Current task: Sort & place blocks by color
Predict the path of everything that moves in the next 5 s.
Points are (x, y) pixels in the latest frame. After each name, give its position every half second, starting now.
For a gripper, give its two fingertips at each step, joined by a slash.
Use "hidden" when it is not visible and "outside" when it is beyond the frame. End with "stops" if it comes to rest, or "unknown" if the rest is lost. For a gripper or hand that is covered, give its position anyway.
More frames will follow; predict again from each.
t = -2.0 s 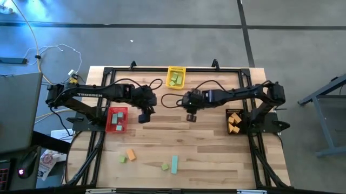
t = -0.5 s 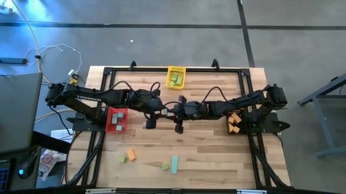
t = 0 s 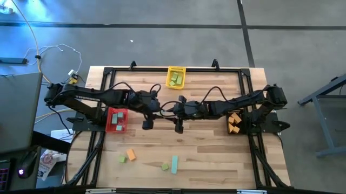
robot's left gripper: (165, 112)/(164, 116) (145, 111)/(146, 114) (122, 111)/(124, 114) (117, 114)/(119, 117) (118, 114)/(120, 118) (115, 119)/(116, 123) (115, 119)/(117, 124) (116, 117)/(118, 124) (125, 120)/(123, 127) (128, 133)/(123, 139) (131, 147)/(125, 152)

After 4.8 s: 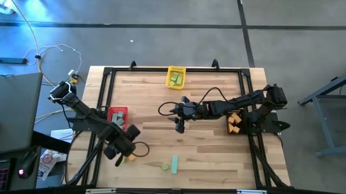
orange block: (131, 155) hidden hidden hidden hidden hidden hidden hidden hidden (169, 133) (171, 132)
robot's left gripper: (131, 142)/(125, 148) (132, 152)/(126, 157) (134, 153)/(128, 158) (135, 152)/(128, 157) (135, 150)/(131, 154) (137, 149)/(134, 152) (143, 141)/(141, 144) (155, 132)/(154, 136) (166, 131)/(166, 135) (170, 131)/(170, 135) (172, 130)/(172, 135)
robot's right gripper: (168, 118)/(169, 112) (168, 118)/(169, 112) (169, 118)/(170, 112) (169, 119)/(170, 113) (169, 119)/(170, 113) (169, 129)/(170, 122) (172, 142)/(172, 135) (173, 145)/(173, 138) (173, 141)/(172, 134) (172, 138)/(172, 131) (171, 135)/(172, 131)

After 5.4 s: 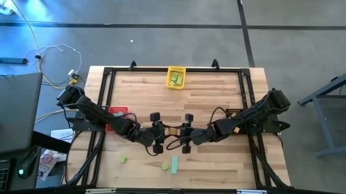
orange block: (173, 131) hidden hidden hidden hidden hidden (231, 128) (234, 128) (235, 128) (234, 126) (233, 123)
robot's left gripper: (172, 127)/(173, 133) (166, 120)/(168, 128) (166, 123)/(167, 131) (165, 123)/(166, 131) (165, 123)/(166, 131) (165, 123)/(166, 131) (165, 123)/(166, 131) (165, 128)/(165, 137) (158, 134)/(158, 142) (148, 136)/(147, 144) (134, 141)/(133, 150)
robot's right gripper: (172, 133)/(172, 129) (179, 128)/(181, 125) (195, 122)/(197, 119) (214, 116)/(217, 114) (228, 120)/(231, 119) (233, 119)/(236, 117) (238, 123)/(242, 121) (234, 124)/(237, 123) (236, 126)/(241, 123) (235, 124)/(241, 121) (222, 116)/(228, 112)

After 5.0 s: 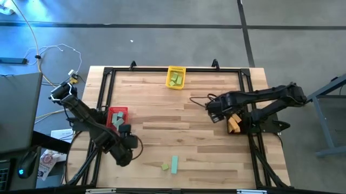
robot's left gripper: (134, 141)/(133, 150) (123, 151)/(126, 158) (117, 156)/(123, 161) (118, 156)/(124, 161) (118, 156)/(124, 161) (119, 156)/(125, 160) (123, 156)/(126, 158) (130, 151)/(133, 154) (142, 132)/(144, 135) (153, 113)/(155, 116) (165, 96)/(167, 99)
robot's right gripper: (222, 116)/(228, 112) (206, 108)/(211, 104) (205, 107)/(211, 103) (205, 106)/(211, 103) (205, 107)/(211, 103) (205, 107)/(210, 104) (204, 107)/(210, 104) (202, 109)/(207, 105) (197, 114)/(202, 110) (196, 117)/(201, 113) (195, 116)/(199, 111)

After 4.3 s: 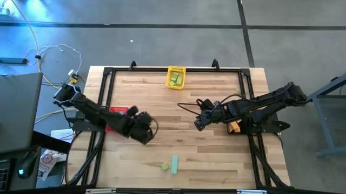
robot's left gripper: (148, 119)/(150, 123) (161, 102)/(163, 105) (167, 86)/(169, 89) (168, 65)/(170, 68) (171, 71)/(173, 74) (170, 77)/(172, 80) (169, 74)/(172, 79) (164, 73)/(167, 79) (155, 91)/(157, 97) (146, 117)/(147, 124) (141, 133)/(141, 142)
robot's right gripper: (196, 117)/(201, 113) (195, 117)/(200, 113) (194, 114)/(199, 110) (192, 114)/(197, 110) (192, 113)/(197, 109) (192, 113)/(197, 109) (190, 114)/(195, 110) (180, 124)/(183, 119) (174, 141)/(174, 133) (167, 143)/(166, 135) (171, 154)/(167, 146)

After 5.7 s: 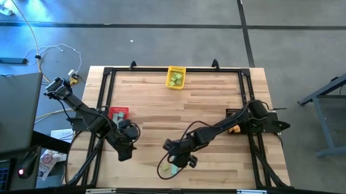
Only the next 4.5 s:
long teal block: (175, 164) (175, 164) (175, 164) (174, 164) (174, 164) (174, 163) (175, 157) (170, 145) (161, 134) (158, 128)
robot's left gripper: (136, 140)/(137, 148) (137, 139)/(138, 147) (137, 138)/(138, 147) (137, 138)/(138, 147) (137, 138)/(138, 147) (138, 138)/(137, 147) (139, 136)/(139, 144) (136, 128)/(138, 136) (144, 128)/(146, 135) (151, 127)/(153, 133)
robot's right gripper: (176, 163)/(169, 159) (178, 166)/(171, 162) (178, 166)/(171, 163) (177, 165)/(171, 162) (179, 164)/(174, 161) (179, 164)/(176, 161) (181, 158)/(179, 154) (172, 146)/(171, 142) (163, 135)/(163, 131) (159, 129)/(159, 126)

